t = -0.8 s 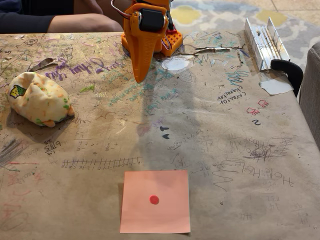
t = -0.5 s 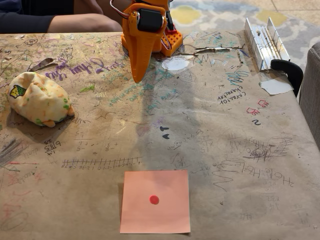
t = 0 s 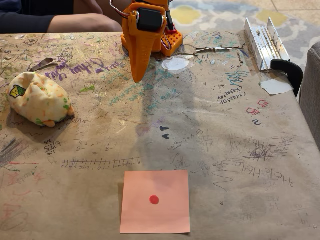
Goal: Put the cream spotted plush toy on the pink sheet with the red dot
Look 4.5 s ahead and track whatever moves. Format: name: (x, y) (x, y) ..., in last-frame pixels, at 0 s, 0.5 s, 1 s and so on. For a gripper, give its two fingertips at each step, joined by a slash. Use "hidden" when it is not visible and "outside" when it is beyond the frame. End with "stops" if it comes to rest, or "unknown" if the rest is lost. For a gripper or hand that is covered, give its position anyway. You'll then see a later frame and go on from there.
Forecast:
cream spotted plush toy: (40, 99) (40, 99) (40, 99) (46, 95) (56, 87) (64, 82) hidden hidden hidden (136, 185)
gripper: (142, 83)/(142, 83) (93, 71)/(92, 71) (69, 78)/(56, 93) (52, 84)/(34, 106) (49, 87)/(41, 100) (88, 71)/(88, 71) outside outside outside (161, 42)/(162, 41)

